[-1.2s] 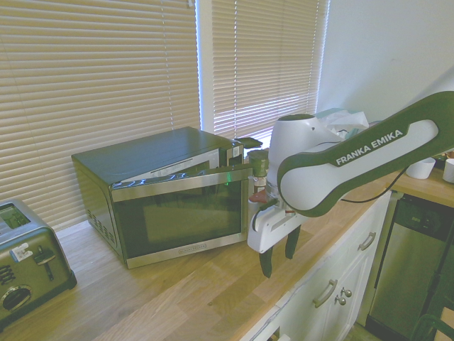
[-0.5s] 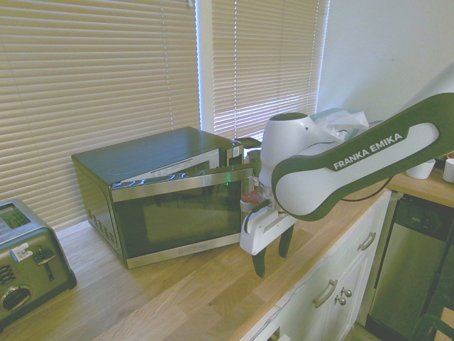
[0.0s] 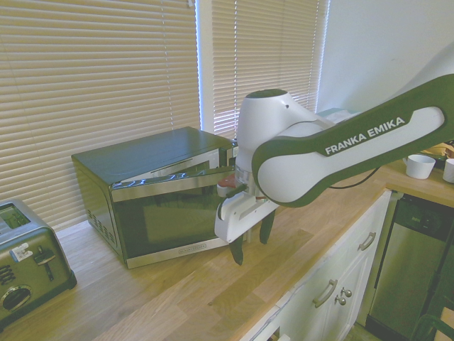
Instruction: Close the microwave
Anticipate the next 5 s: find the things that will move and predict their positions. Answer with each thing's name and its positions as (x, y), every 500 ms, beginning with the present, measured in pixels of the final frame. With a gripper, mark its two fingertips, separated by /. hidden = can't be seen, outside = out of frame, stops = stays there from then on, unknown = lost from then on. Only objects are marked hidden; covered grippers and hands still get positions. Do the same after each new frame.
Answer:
black and silver microwave door: (185, 215) (185, 215) (185, 215) (183, 211) (180, 209) (178, 206) (176, 204) stops
robot gripper: (240, 264)/(263, 243) (218, 244)/(243, 224) (204, 223)/(232, 207) (200, 216)/(229, 199) (191, 206)/(220, 190) (182, 195)/(211, 181) (182, 195)/(211, 182) (187, 198)/(215, 185) (202, 211)/(229, 196) (222, 229)/(247, 213) (242, 247)/(265, 229)

